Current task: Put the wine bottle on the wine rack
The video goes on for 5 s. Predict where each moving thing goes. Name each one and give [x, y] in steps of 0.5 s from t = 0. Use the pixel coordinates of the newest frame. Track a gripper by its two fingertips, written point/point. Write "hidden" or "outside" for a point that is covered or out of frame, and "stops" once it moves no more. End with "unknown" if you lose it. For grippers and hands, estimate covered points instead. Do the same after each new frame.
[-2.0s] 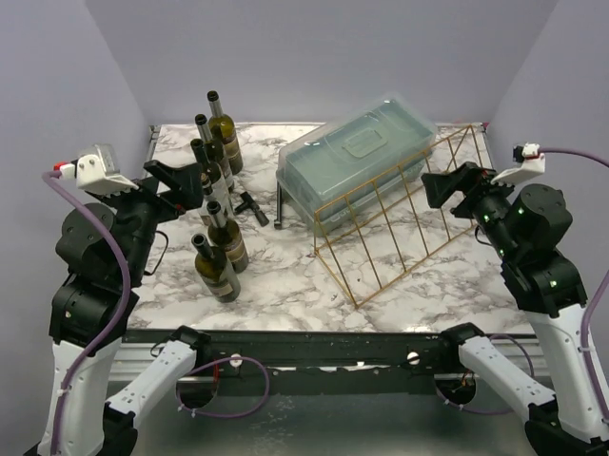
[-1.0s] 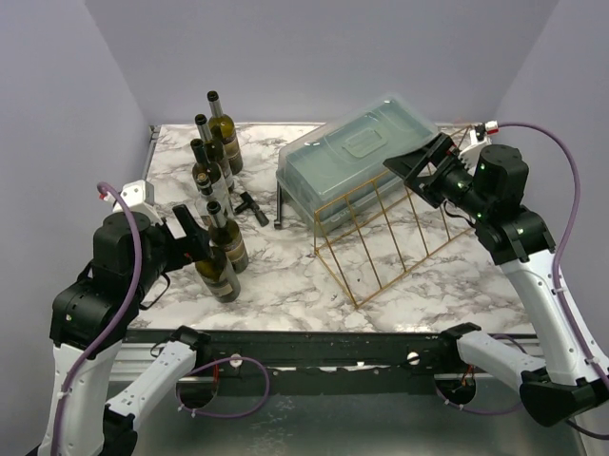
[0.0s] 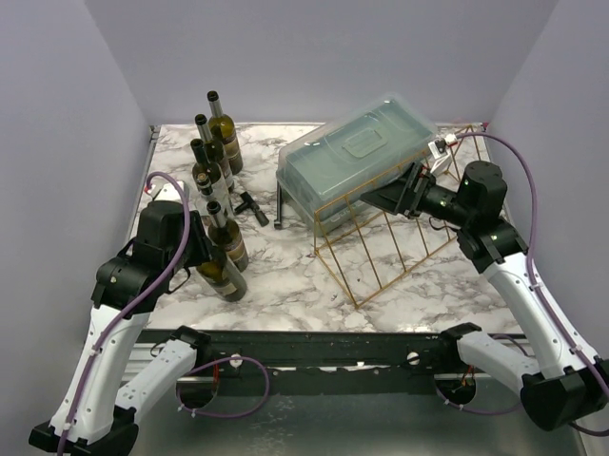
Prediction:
dark green wine bottle with white label: [220, 272] [232, 274] [252, 281] [272, 280] [277, 280] [284, 277] [293, 273] [348, 241] [396, 234] [422, 187] hidden
robot's left gripper: [200, 245]/[212, 243] [210, 247]/[221, 245] [229, 250]/[239, 249] [241, 246]/[251, 245] [246, 245]/[255, 243] [238, 241]/[268, 236] [201, 221]/[236, 215] [182, 224]/[218, 216] [187, 228]/[224, 220] [190, 230]/[226, 223] [200, 227]/[236, 221]
robot's right gripper: [363, 195]/[375, 199] [306, 240]/[322, 227] [262, 288]/[284, 261] [254, 288]/[274, 257] [253, 283]/[276, 255] [262, 280]/[282, 256] [272, 270]/[294, 247] [335, 232]/[365, 212] [381, 219]/[415, 202] [422, 183]/[454, 175] [441, 178]/[472, 173]

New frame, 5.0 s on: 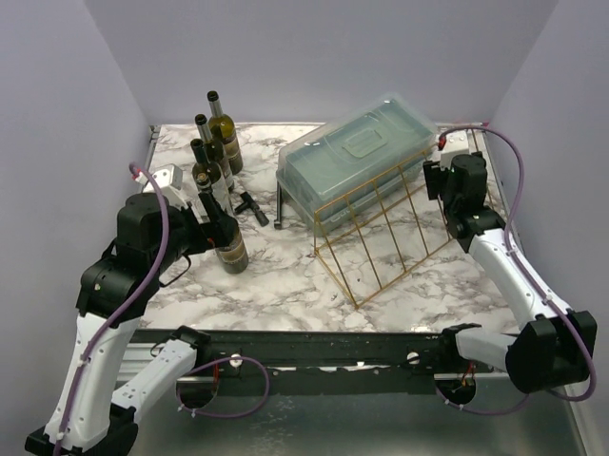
dark green wine bottle with white label: hidden [457, 201] [453, 199] [451, 197] [448, 195] stops
robot's left gripper: [200, 227]/[237, 221] [205, 221]/[242, 220] [204, 223]/[241, 224] [204, 225]/[241, 225] [206, 226]/[243, 225] [207, 229]/[243, 226] [209, 231]/[244, 227] [200, 227]/[237, 222] [198, 210]/[234, 207] [207, 212]/[230, 211] [214, 211]/[225, 211]
robot's right gripper: [441, 178]/[472, 173] [447, 184]/[476, 178] [440, 189]/[468, 183] [438, 185]/[465, 179] [431, 185]/[458, 178] [426, 183]/[458, 177] [420, 151]/[454, 155] [398, 157]/[414, 162] [382, 203]/[395, 202] [337, 258]/[351, 250] [288, 277]/[311, 258]

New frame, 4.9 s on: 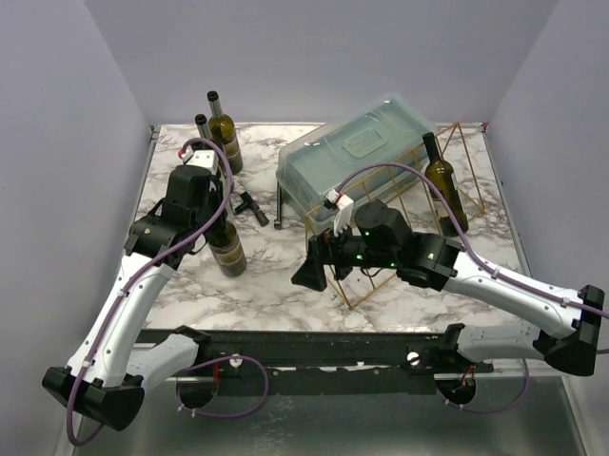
olive wine bottle with brown label: [225, 245] [246, 243] [266, 260] [277, 270] [280, 272] [279, 270] [286, 266] [298, 248] [340, 212] hidden hidden
robot's left gripper: [212, 213]/[223, 213] [229, 211]/[240, 211] [247, 223]/[256, 224] [255, 228]/[264, 229] [258, 228]/[266, 229] [256, 226]/[268, 228] [238, 215]/[269, 220] [184, 207]/[222, 209] [176, 208]/[215, 207] [180, 210]/[219, 208] [186, 214]/[225, 212]
robot's right gripper: [293, 279]/[314, 261] [278, 277]/[302, 255] [259, 286]/[285, 258] [255, 274]/[283, 246] [259, 265]/[282, 245] [259, 265]/[281, 243] [266, 262]/[290, 241] [275, 247]/[300, 226] [320, 210]/[351, 190] [366, 185]/[398, 175] [451, 146]/[486, 150]

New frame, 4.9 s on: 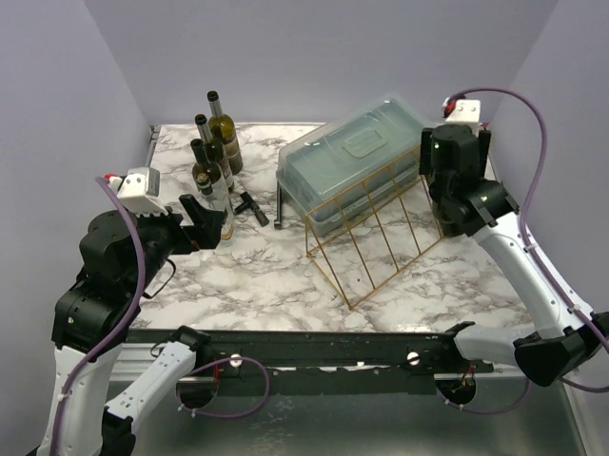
olive wine bottle with brown label: hidden hidden [498, 179] [494, 177] [486, 177] [481, 177] [477, 177] [475, 177] [470, 178] stops
robot's left gripper: [184, 214]/[223, 212] [203, 209]/[241, 211] [228, 208]/[264, 216] [231, 211]/[267, 221] [232, 211]/[267, 221] [232, 212]/[267, 222] [233, 212]/[267, 222] [233, 212]/[267, 223] stops
robot's right gripper: [437, 153]/[471, 155] [481, 146]/[513, 152] [497, 158]/[528, 160] [493, 163]/[522, 165] [475, 158]/[503, 157] [468, 164]/[494, 163] [464, 165]/[489, 163] [461, 165]/[487, 163] [452, 165]/[484, 163] [455, 160]/[488, 161] [455, 162]/[487, 176]

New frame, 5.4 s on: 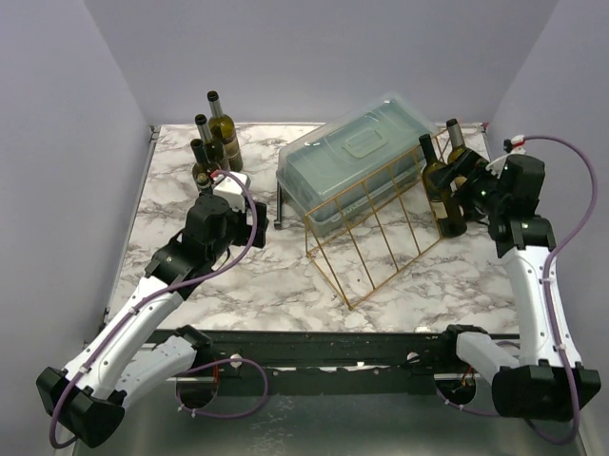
clear glass bottle: [216, 214] [216, 214] [216, 214] [216, 214] [216, 214] [218, 215] [221, 217] [223, 220] [226, 223] [233, 225] [233, 226]
robot's left gripper: [232, 214]/[267, 223] [234, 172]/[272, 176] [186, 161]/[225, 154] [180, 167]/[213, 159] [194, 174]/[219, 170] [205, 181]/[216, 180] [206, 185]/[215, 184] [214, 191]/[223, 191] stops
robot's right gripper: [428, 176]/[453, 192] [364, 208]/[389, 211] [337, 225]/[369, 221] [361, 231]/[388, 224] [351, 242]/[377, 235] [351, 243]/[377, 237] [350, 247]/[376, 242] [315, 268]/[338, 255] [258, 250]/[284, 227] [226, 239]/[253, 215] [211, 236]/[238, 211]

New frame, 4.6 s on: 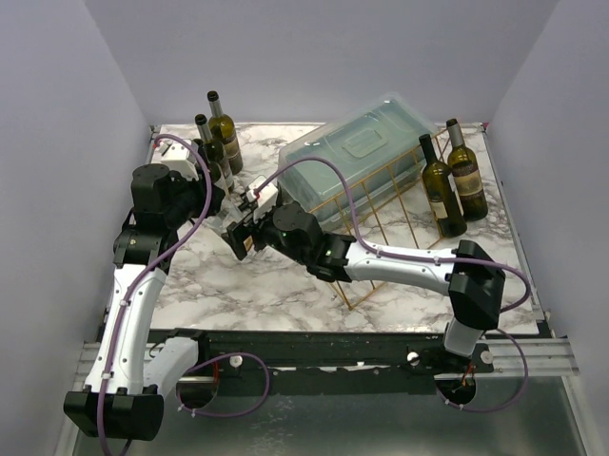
clear glass bottle: [234, 225] [233, 226] [231, 230] [242, 244] [265, 252] [307, 244] [369, 221] [418, 200] [424, 203] [425, 207] [422, 209]
robot's left gripper: [214, 190]/[224, 190] [216, 190]/[225, 191] [214, 188]/[223, 188] [197, 174]/[231, 175] [163, 179]/[200, 171] [173, 178]/[207, 170] [200, 123]/[230, 117] [214, 137]/[242, 135] stops
robot's right gripper: [222, 235]/[250, 210] [212, 238]/[237, 213] [214, 234]/[232, 216] [228, 254]/[245, 237] [248, 260]/[265, 243] [298, 250]/[318, 233] [350, 225]/[376, 212] [398, 199]/[425, 195] [415, 199]/[442, 196] [416, 201]/[441, 196] [411, 203]/[435, 198]

